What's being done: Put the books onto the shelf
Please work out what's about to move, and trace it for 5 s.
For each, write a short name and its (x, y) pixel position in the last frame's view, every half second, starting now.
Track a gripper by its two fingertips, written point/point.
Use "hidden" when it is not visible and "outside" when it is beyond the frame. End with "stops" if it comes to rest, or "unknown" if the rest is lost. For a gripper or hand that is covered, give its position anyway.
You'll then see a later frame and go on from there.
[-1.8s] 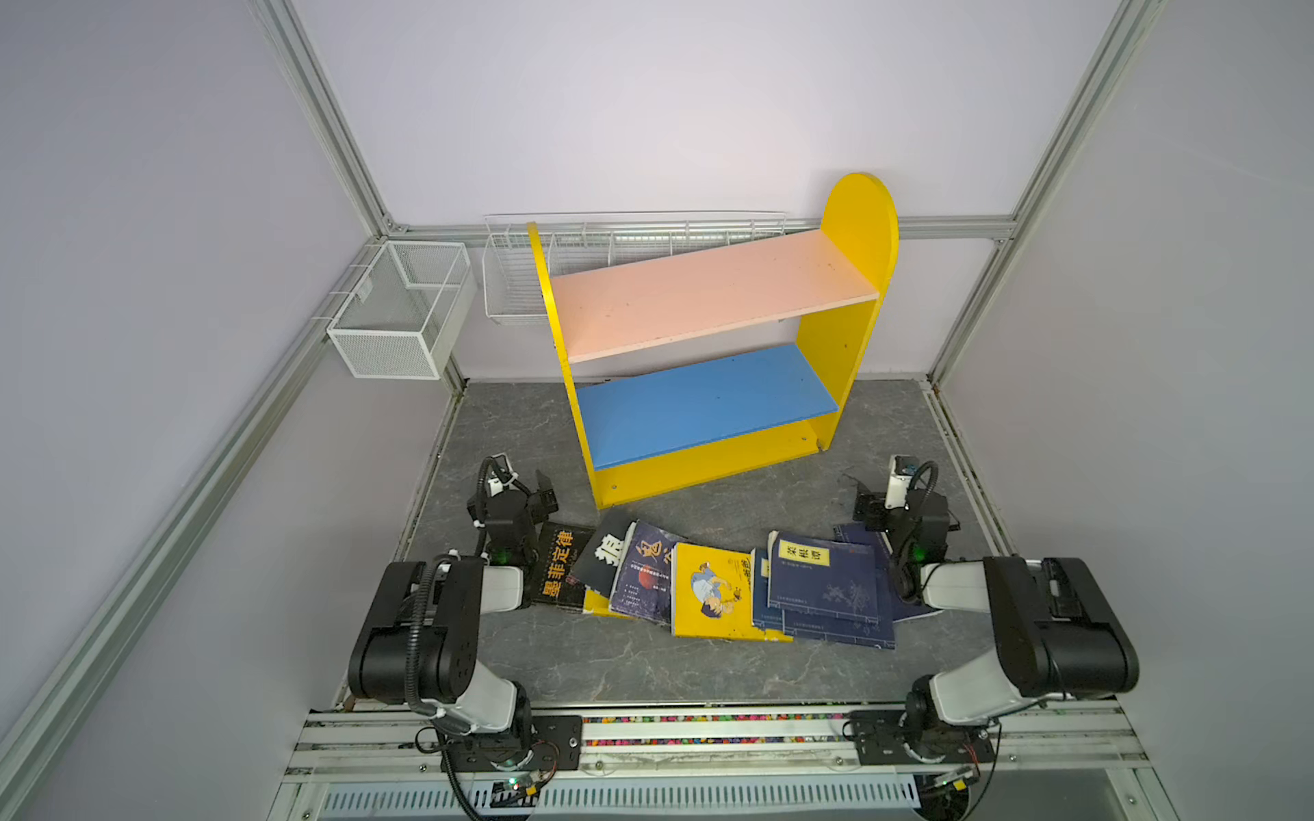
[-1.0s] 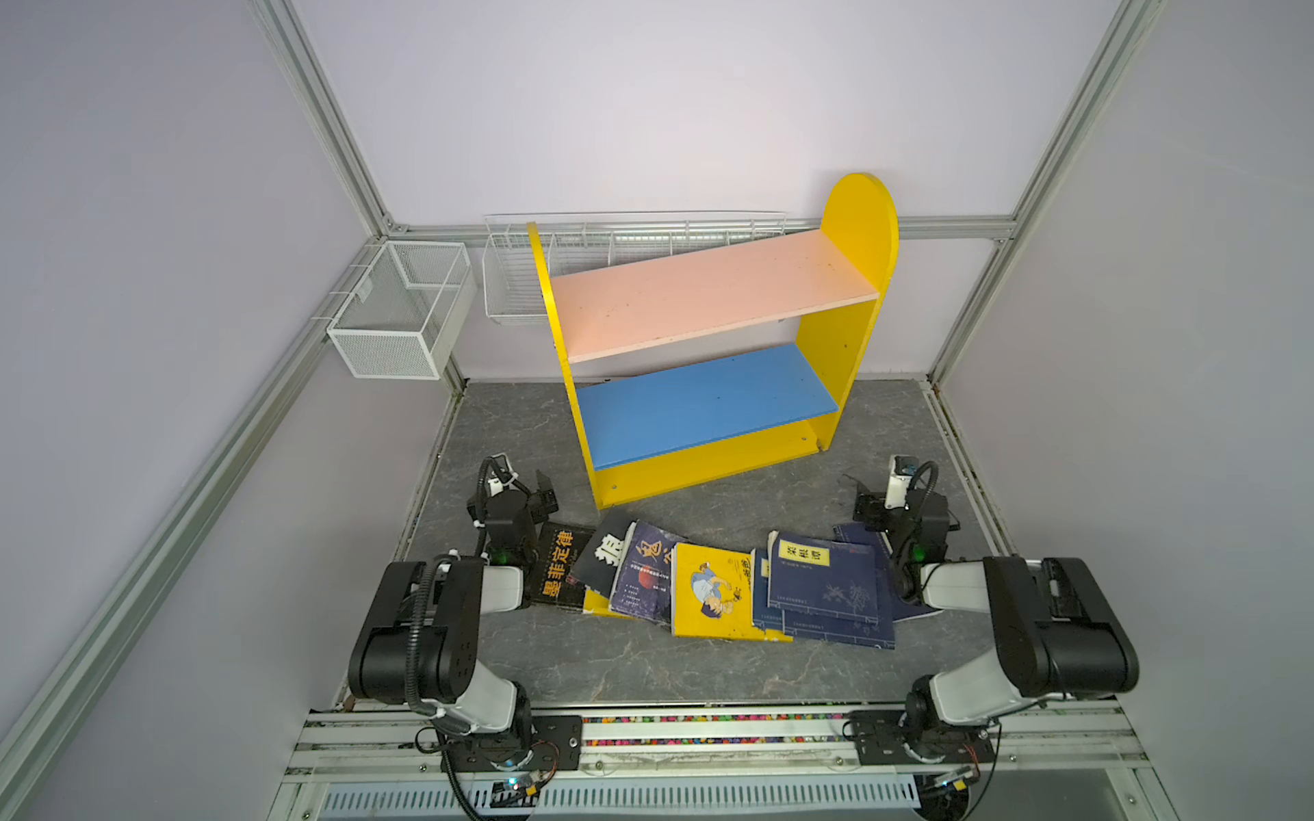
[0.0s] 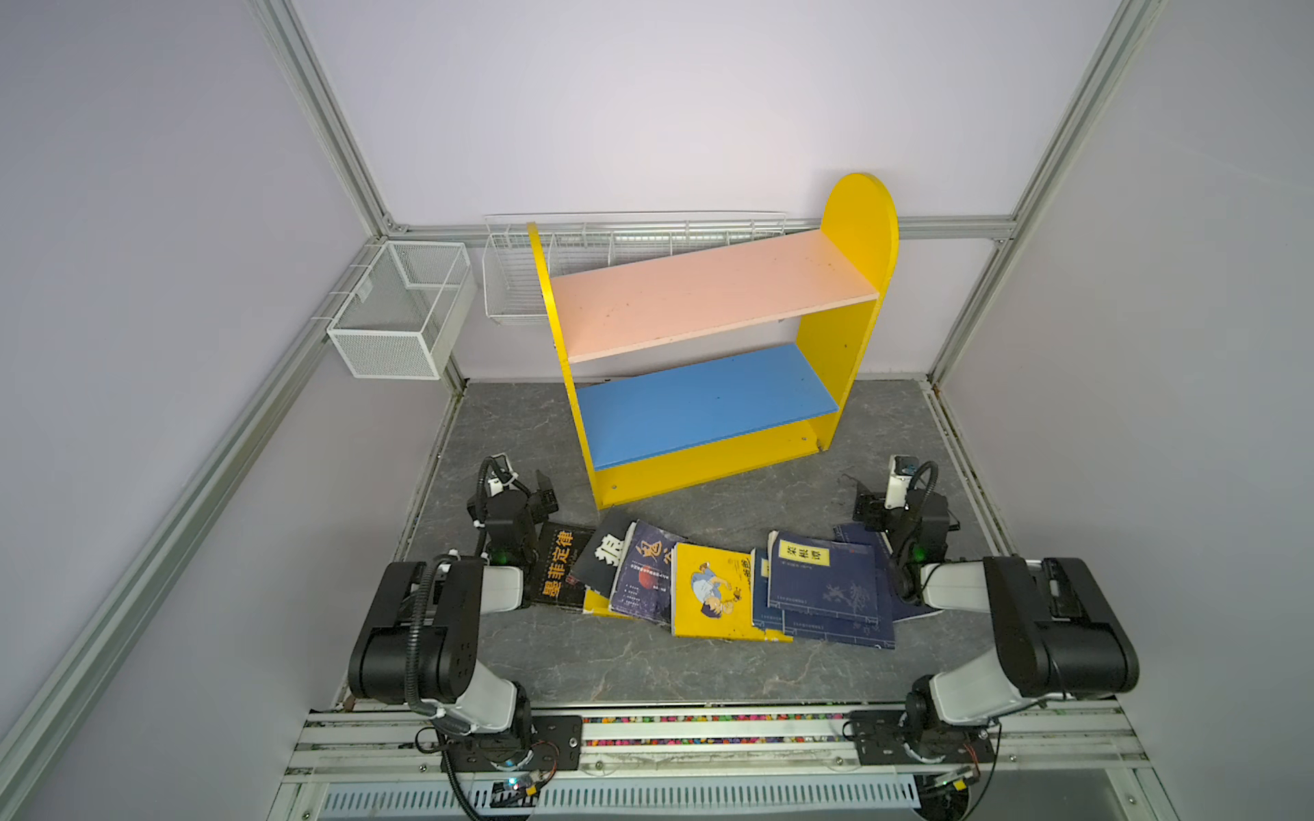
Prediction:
navy book with yellow label: (823, 577) (823, 577) (823, 577) (823, 577) (823, 577) (819, 573) (810, 566) (801, 561) (770, 495) (767, 474) (766, 458)
left gripper: (495, 472)/(542, 474) (466, 463)/(514, 463) (462, 470)/(507, 470) (643, 507)/(665, 526) (784, 537)/(786, 570) (786, 540)/(783, 566) (775, 540)/(771, 561) (766, 536)/(764, 549) (716, 490)/(720, 502) (718, 474)/(721, 485) (721, 462)/(724, 472)
right gripper: (858, 482)/(901, 480) (863, 475)/(891, 461) (858, 488)/(877, 466) (865, 538)/(871, 513) (865, 575)/(862, 548) (850, 569)/(848, 545) (835, 556)/(832, 538) (826, 539)/(824, 528) (810, 509)/(808, 499) (794, 497)/(793, 486) (781, 482)/(781, 474)

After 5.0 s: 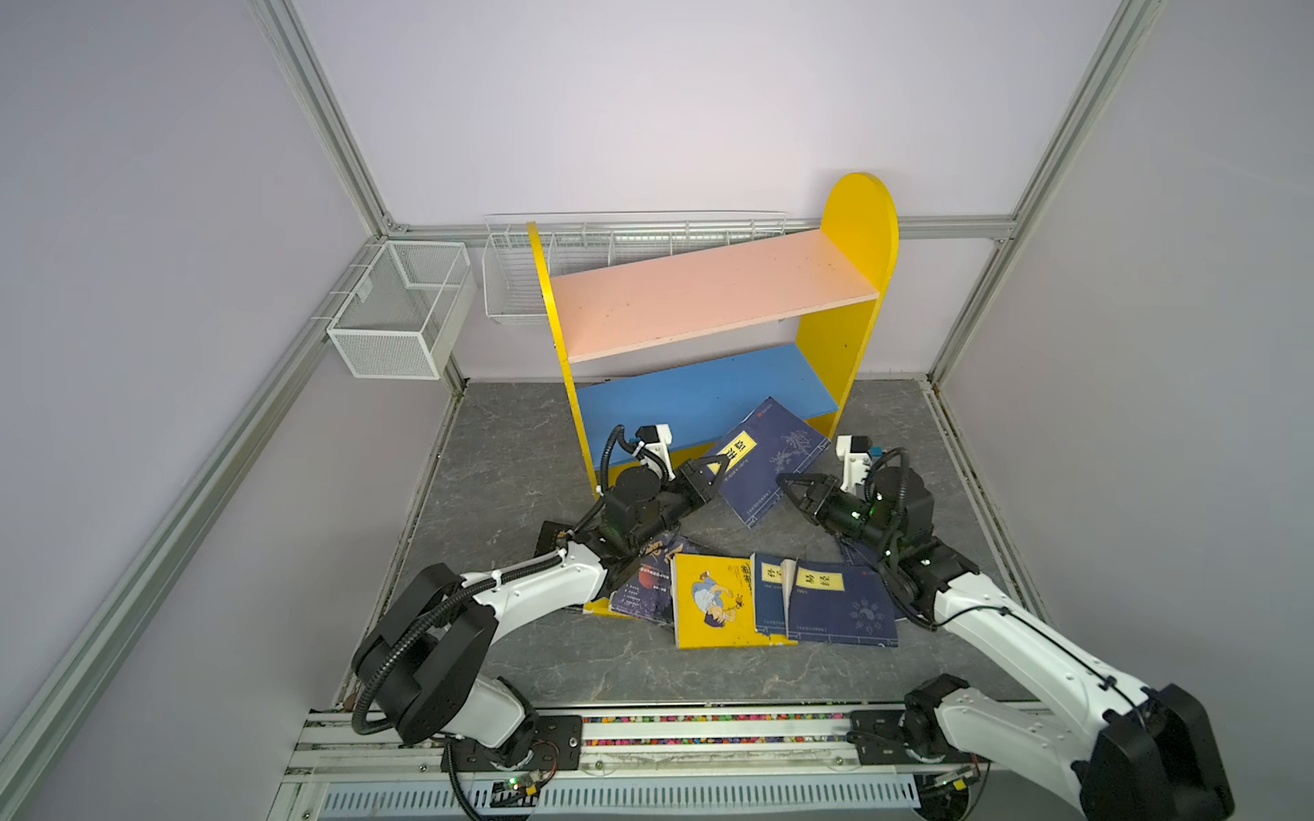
navy book with yellow label: (766, 460) (774, 429) (776, 380) stops
left gripper: (723, 462)/(725, 472) (692, 458)/(706, 476) (612, 484)/(628, 499) (596, 481)/(609, 499) (593, 464)/(608, 488) (593, 452)/(608, 478) (607, 467)/(620, 493) (620, 483)/(631, 508) (630, 493)/(641, 517) (687, 499)/(692, 527) (767, 527)/(764, 558)
right gripper: (780, 484)/(780, 476) (786, 454)/(786, 445) (784, 408)/(784, 398) (792, 416)/(792, 406) (795, 415)/(795, 402) (795, 419)/(797, 408) (788, 423)/(793, 412) (782, 427)/(789, 415) (776, 426)/(785, 415) (812, 478)/(822, 464) (861, 583)/(861, 554)

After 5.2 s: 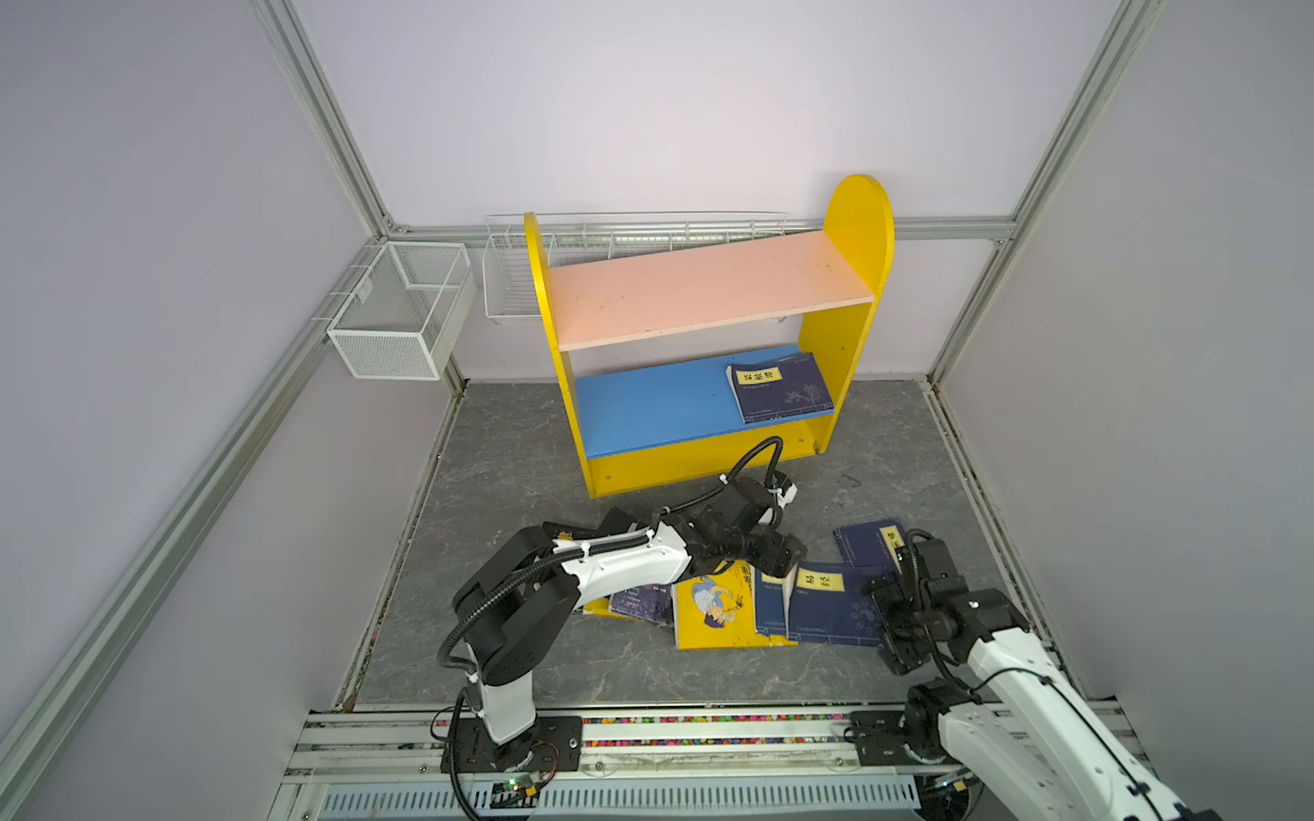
navy book with yellow label: (842, 603) (842, 603) (834, 581) (834, 558) (834, 554) (834, 551) (831, 542) (822, 494) (807, 406) (795, 370) (786, 375)
left gripper: (797, 544)/(791, 575) (795, 560)/(786, 585) (788, 558)/(782, 581) (794, 554)/(784, 577) (797, 552)/(786, 575) (797, 550)/(787, 575) (786, 545)/(777, 571) (749, 530)/(742, 558) (713, 524)/(709, 550) (702, 532)/(698, 556) (701, 532)/(696, 556)
right gripper: (877, 628)/(871, 591) (868, 644)/(864, 603) (858, 612)/(854, 579) (856, 571)/(850, 550) (864, 569)/(860, 552) (861, 559)/(858, 548) (854, 557)/(852, 547) (842, 510)/(841, 500) (823, 428)/(823, 418) (803, 397)/(803, 387) (794, 399)/(794, 389)

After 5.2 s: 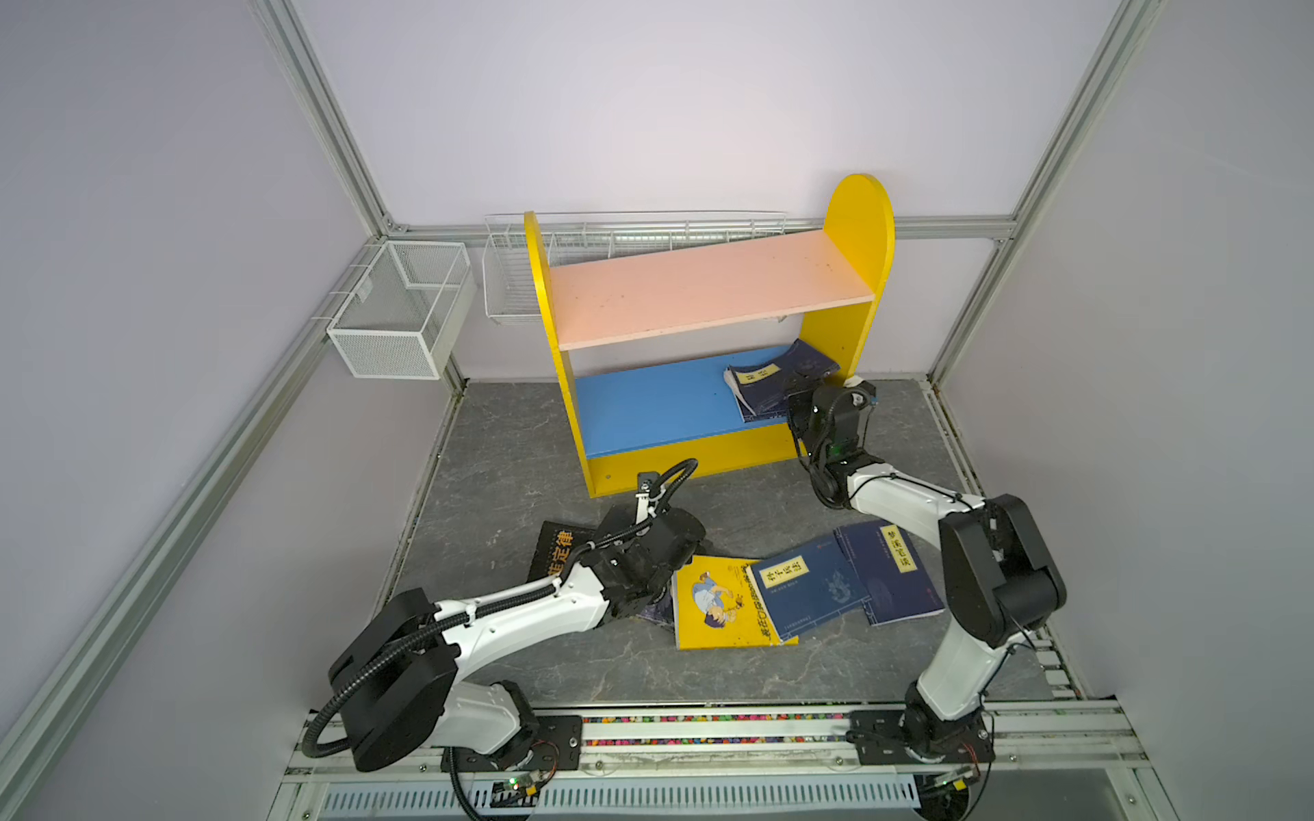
right gripper: (791, 400)/(791, 390) (776, 418)/(780, 406) (761, 427)/(769, 414) (746, 436)/(757, 422) (742, 433)/(755, 419) (743, 423)/(758, 410) (771, 413)/(777, 397) (773, 420)/(777, 398) (770, 436)/(771, 406) (775, 438)/(775, 414) (769, 433)/(774, 417)

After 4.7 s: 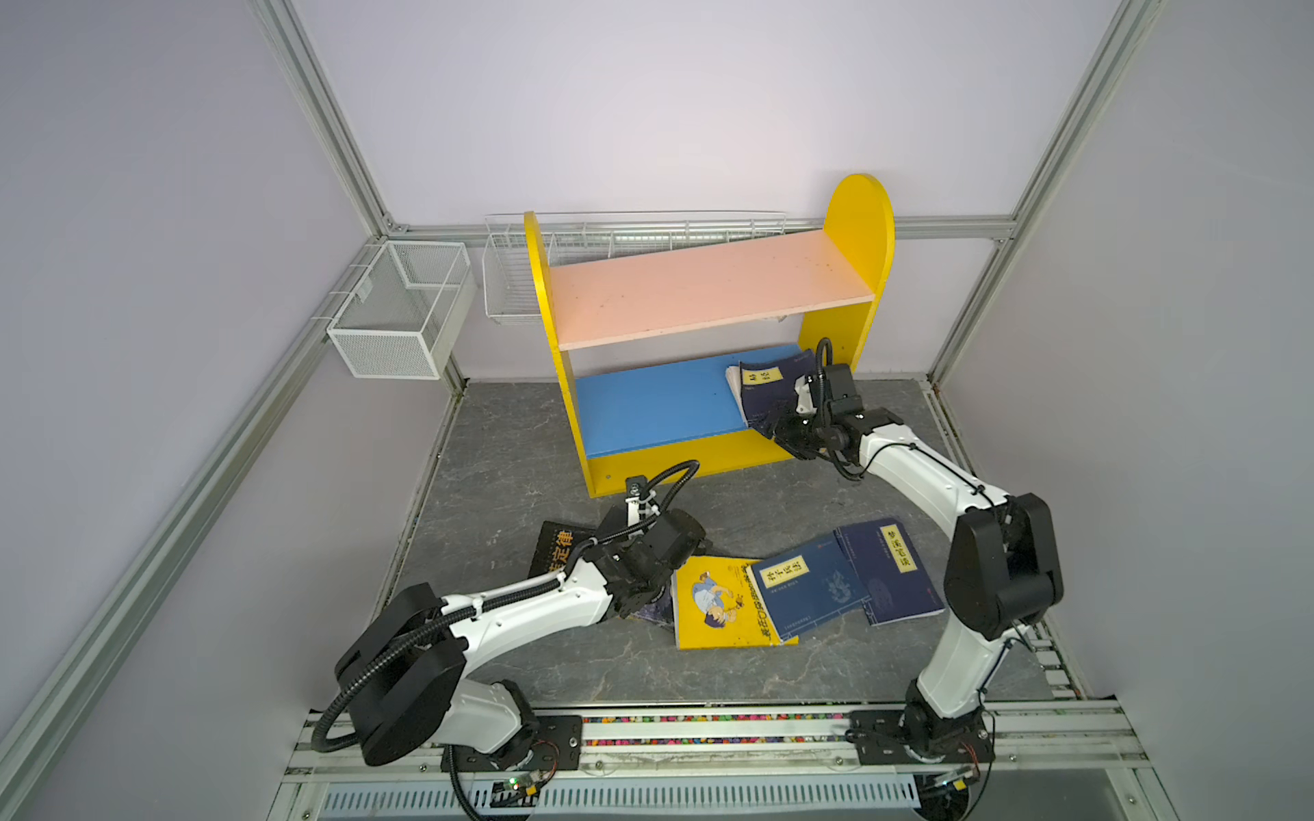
blue book with yellow label: (809, 585) (809, 585) (809, 585) (809, 585) (809, 585) (809, 585) (809, 585) (809, 576) (815, 554) (800, 479) (790, 386)
left gripper: (706, 532)/(702, 556) (702, 532)/(698, 556) (698, 532)/(694, 556) (700, 532)/(696, 556) (705, 532)/(701, 556) (743, 535)/(736, 564) (777, 552)/(767, 579) (786, 557)/(776, 581) (777, 551)/(767, 573) (705, 506)/(701, 529) (681, 518)/(677, 541)
right gripper: (776, 437)/(778, 419) (764, 431)/(772, 417) (760, 425)/(770, 413) (785, 440)/(792, 425) (843, 479)/(844, 456) (873, 556)/(865, 525) (852, 619)/(841, 578) (842, 616)/(831, 588) (838, 570)/(831, 557) (826, 494)/(824, 483) (811, 406)/(812, 396)

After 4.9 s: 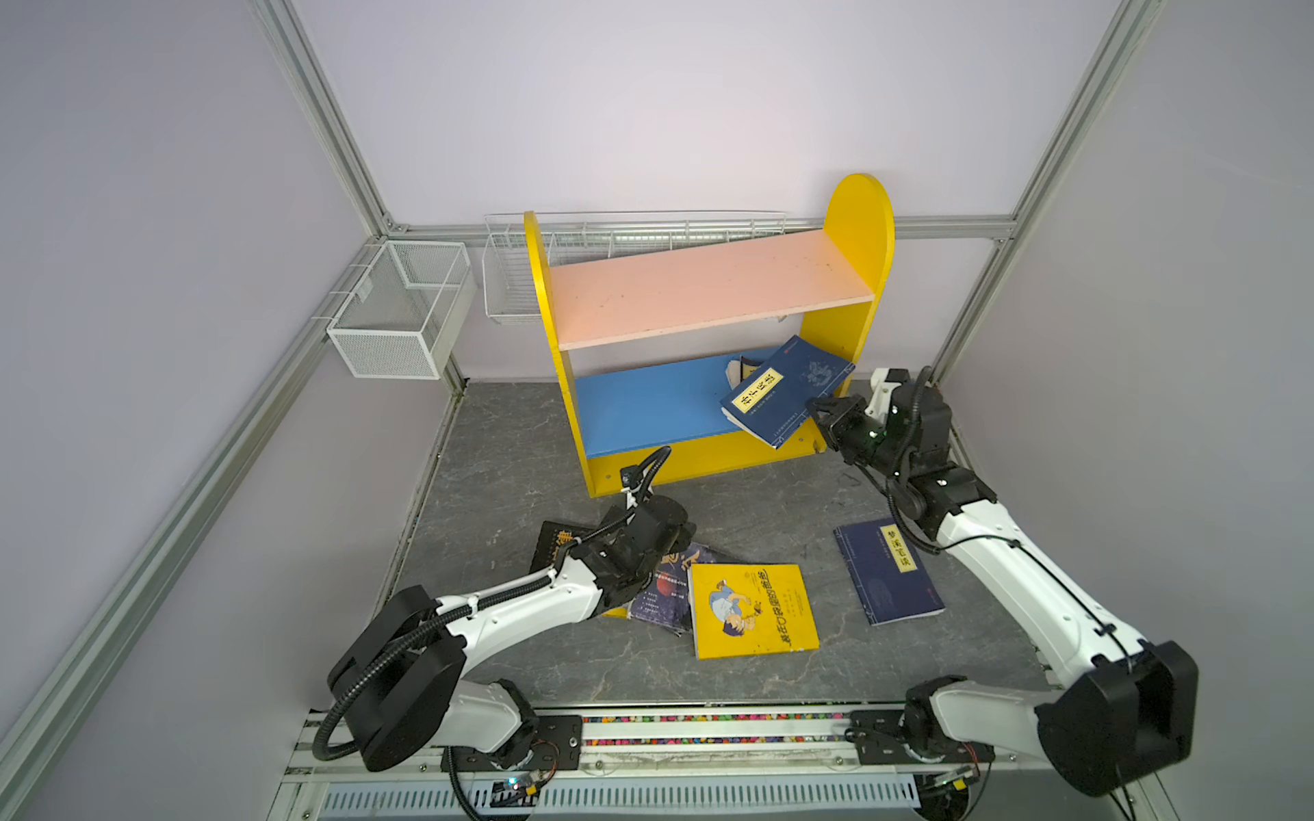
blue book with yellow label: (788, 392) (796, 361) (792, 363) (786, 370) (779, 390) (780, 394) (780, 394) (780, 393) (777, 387) stops
right gripper: (811, 410)/(811, 400) (813, 387)/(815, 377) (808, 389)/(810, 379) (801, 394)/(804, 383) (795, 404)/(797, 393) (794, 422)/(794, 404) (792, 440)/(795, 419) (791, 441)/(793, 420) (794, 431)/(796, 410) (773, 443)/(779, 424) (764, 436)/(770, 417)

